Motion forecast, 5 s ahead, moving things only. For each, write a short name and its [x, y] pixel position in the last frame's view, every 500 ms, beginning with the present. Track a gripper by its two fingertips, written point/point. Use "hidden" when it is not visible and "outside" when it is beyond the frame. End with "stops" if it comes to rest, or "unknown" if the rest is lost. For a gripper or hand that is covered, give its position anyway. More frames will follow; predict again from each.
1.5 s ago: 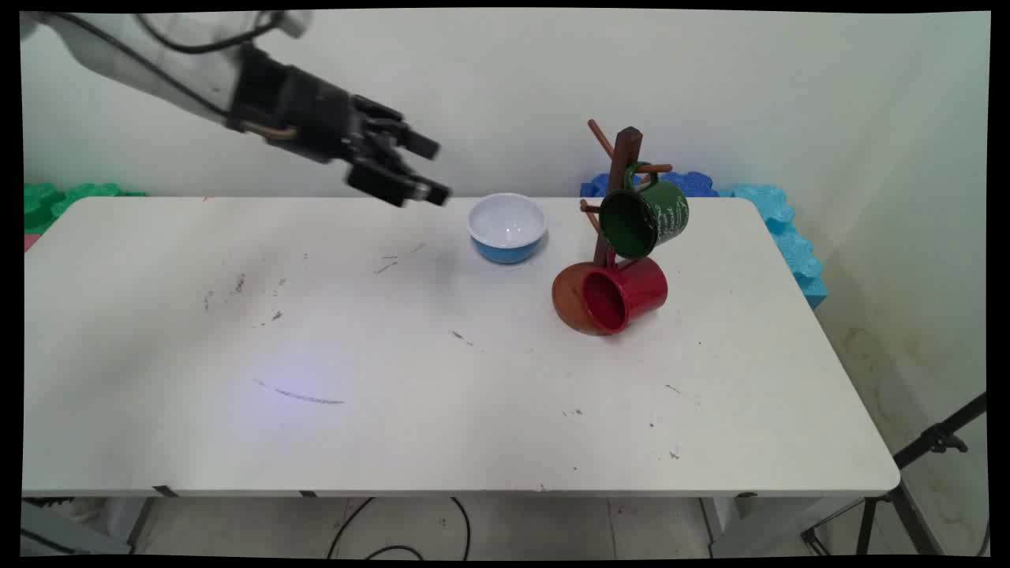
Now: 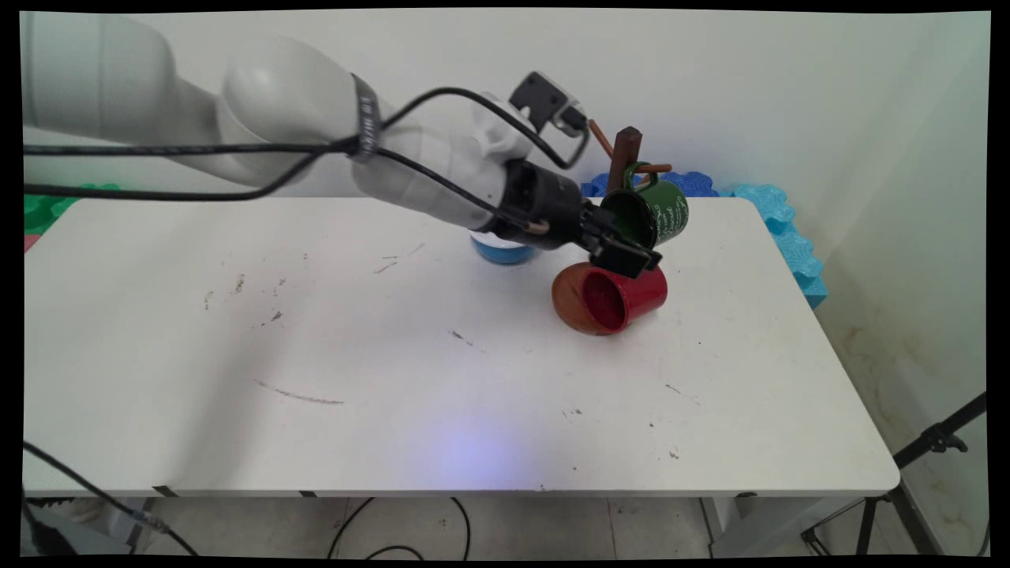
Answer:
green mug with white lettering: [645, 218] [645, 218] [645, 218] [649, 218] [665, 217] [667, 214] [675, 209] [688, 205] [698, 212] [672, 231] [606, 236]
black robot gripper: [658, 262]/[639, 218] [686, 265]/[648, 219] [695, 263]/[652, 220] [691, 259]/[655, 224] [669, 241]/[661, 228] [670, 237]/[662, 225] [679, 231]/[671, 220] [694, 228]/[686, 217] [702, 239]/[694, 227] [672, 259]/[667, 246] [600, 266]/[598, 253]

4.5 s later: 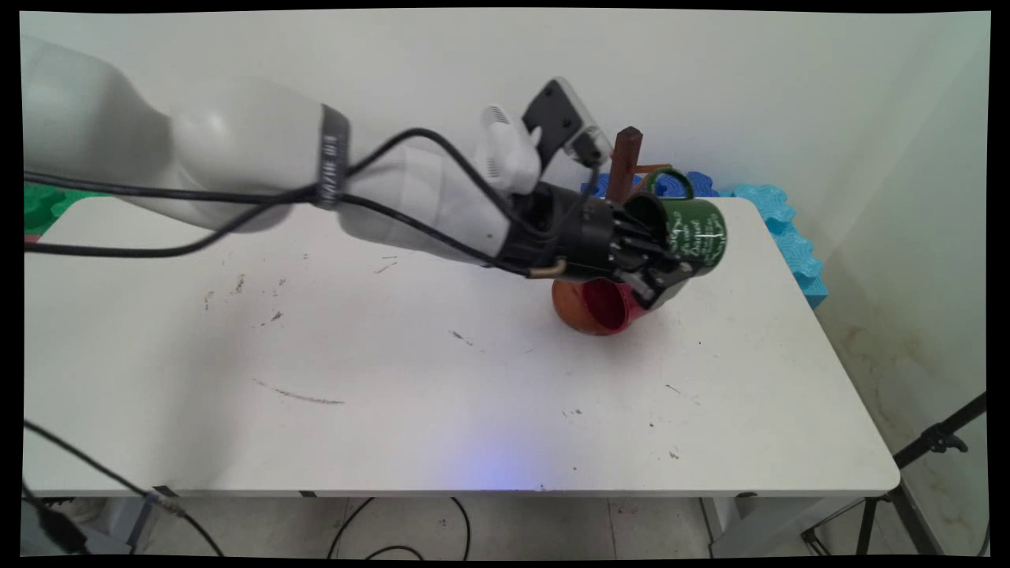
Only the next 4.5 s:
green mug with white lettering: [677, 230] [610, 235] [543, 250] [475, 270] [426, 289] [410, 310] [412, 329] [423, 343] [432, 356] [438, 365]
black robot gripper: [677, 259]/[672, 246] [605, 265]/[602, 252] [536, 280]/[535, 267] [466, 298]/[467, 286] [418, 317]/[419, 304] [401, 337]/[404, 325] [402, 356]/[406, 343] [414, 369]/[417, 356] [424, 381]/[427, 368] [429, 387]/[432, 375]

